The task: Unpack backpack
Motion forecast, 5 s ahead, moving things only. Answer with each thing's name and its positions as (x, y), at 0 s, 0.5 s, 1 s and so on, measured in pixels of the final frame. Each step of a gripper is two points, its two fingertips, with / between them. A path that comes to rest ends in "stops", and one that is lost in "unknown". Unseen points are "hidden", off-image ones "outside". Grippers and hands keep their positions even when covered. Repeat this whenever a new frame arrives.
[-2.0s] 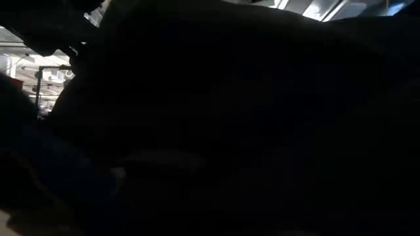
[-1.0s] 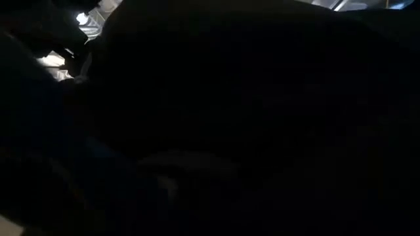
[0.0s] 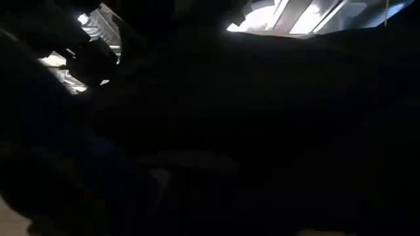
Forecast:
black backpack: (220, 131) (220, 131) (220, 131) (220, 128) (220, 124) (220, 122) (226, 121) (243, 119) stops
left gripper: (118, 82)/(110, 88) (119, 82)/(111, 88) (119, 82)/(111, 88) (119, 82)/(112, 88) (121, 77)/(114, 83) (122, 76)/(115, 83) (124, 79)/(117, 85) (121, 78)/(115, 84) (121, 72)/(115, 79) (121, 69)/(115, 75) (132, 58)/(126, 64)

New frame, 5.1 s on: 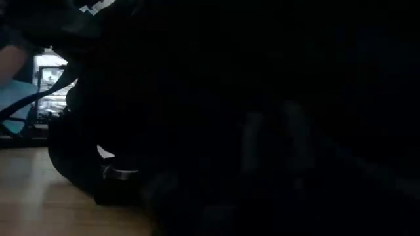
black backpack: (243, 117) (233, 115) (212, 115) stops
left gripper: (135, 56)/(128, 62) (118, 62)/(112, 69) outside outside outside outside outside outside outside outside outside

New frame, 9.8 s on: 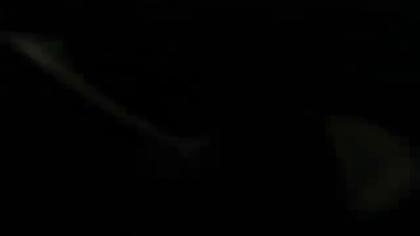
black backpack: (210, 118) (210, 118) (213, 126) (219, 129) (226, 130) (222, 129) (204, 123) (200, 120) (200, 119) (195, 125) (192, 126)
right gripper: outside outside (325, 98)/(331, 102) (313, 99)/(319, 103) (298, 101)/(304, 104) (293, 98)/(299, 101) (303, 87)/(310, 91) (308, 69)/(314, 73) (308, 52)/(315, 56) (358, 39)/(383, 50) (325, 78)/(353, 96)

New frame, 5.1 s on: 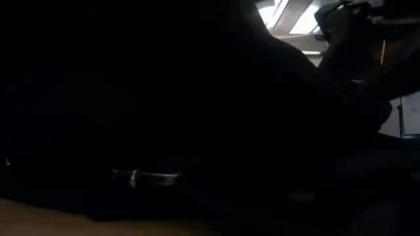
black backpack: (192, 126) (192, 126) (192, 126) (192, 126) (192, 126) (192, 126) (187, 127) (183, 130) (190, 131) (197, 132) (202, 136)
right gripper: (314, 88)/(341, 108) (314, 91)/(341, 112) (315, 93)/(341, 115) (315, 95)/(341, 118) (317, 91)/(347, 113) (314, 75)/(355, 96) (297, 87)/(337, 108) (289, 115)/(331, 131) outside outside outside

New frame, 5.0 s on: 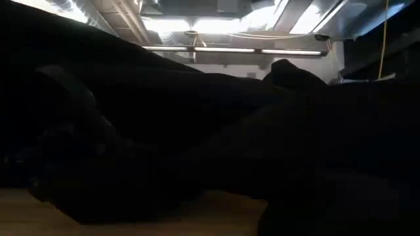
black backpack: (202, 136) (202, 136) (202, 136) (201, 136) (201, 135) (200, 134) (180, 106) (189, 97) (191, 96) (192, 92) (197, 82)
left gripper: outside (147, 10)/(135, 13) (148, 54)/(125, 56) (150, 58)/(127, 59) (152, 62)/(129, 62) (154, 66)/(131, 66) (140, 19)/(136, 40) (132, 12)/(138, 40) (140, 75)/(133, 89) (164, 129)/(154, 135) (180, 134)/(167, 141)
right gripper: outside (215, 52)/(219, 51) (212, 82)/(219, 82) (209, 86)/(216, 86) (206, 91)/(213, 91) (203, 95)/(210, 95) (205, 54)/(213, 54) (211, 41)/(219, 41) (210, 39)/(218, 39) (207, 31)/(215, 31) (197, 3)/(205, 3)

